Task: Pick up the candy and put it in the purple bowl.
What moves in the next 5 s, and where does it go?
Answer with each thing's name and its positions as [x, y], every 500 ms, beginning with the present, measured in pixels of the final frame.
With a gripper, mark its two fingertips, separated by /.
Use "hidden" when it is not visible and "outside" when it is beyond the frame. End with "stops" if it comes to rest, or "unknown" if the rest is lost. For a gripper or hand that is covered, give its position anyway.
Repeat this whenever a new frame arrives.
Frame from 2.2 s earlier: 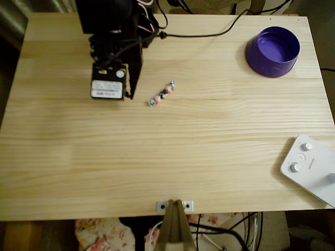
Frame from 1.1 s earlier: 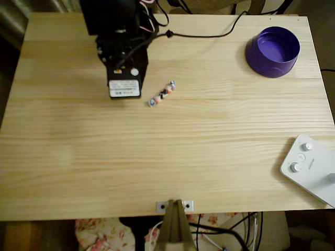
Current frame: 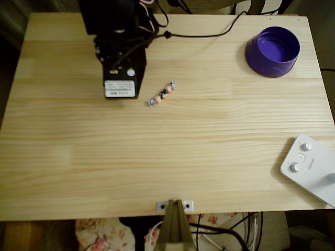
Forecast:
gripper: [136, 98]/[136, 98] [136, 98]/[136, 98] [134, 99]/[134, 99] [126, 96]/[126, 96] [127, 104]/[127, 104] [145, 103]/[145, 103] [178, 86]/[178, 86] [168, 83]/[168, 83] [166, 86]/[170, 91] [161, 81]/[171, 93] [160, 84]/[170, 96]

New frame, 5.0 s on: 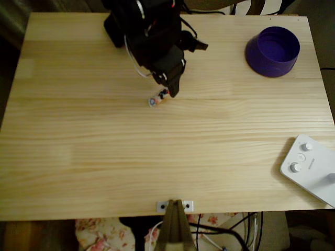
wrapped candy: [162, 94] [162, 94] [162, 94] [161, 92] [176, 91] [205, 76] [240, 35] [264, 25] [284, 24] [282, 33] [274, 45]
gripper: [161, 84]/[170, 96] [159, 87]/[169, 100] [159, 89]/[168, 99] [161, 91]/[164, 95] [169, 90]/[171, 94] [205, 81]/[206, 86] [238, 37]/[239, 42] [280, 16]/[281, 21] [293, 22]/[294, 26] [299, 22]/[300, 27] [302, 27]/[305, 36]

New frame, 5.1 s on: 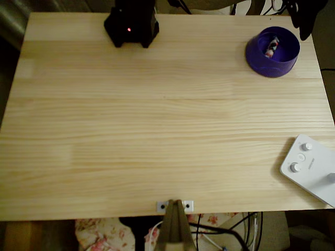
gripper: [302, 26]/[305, 37] [299, 31]/[300, 37] [290, 40]/[290, 40] [244, 65]/[244, 66] [187, 89]/[187, 89] [138, 101]/[137, 101] [121, 99]/[121, 99] [123, 98]/[123, 98] stops

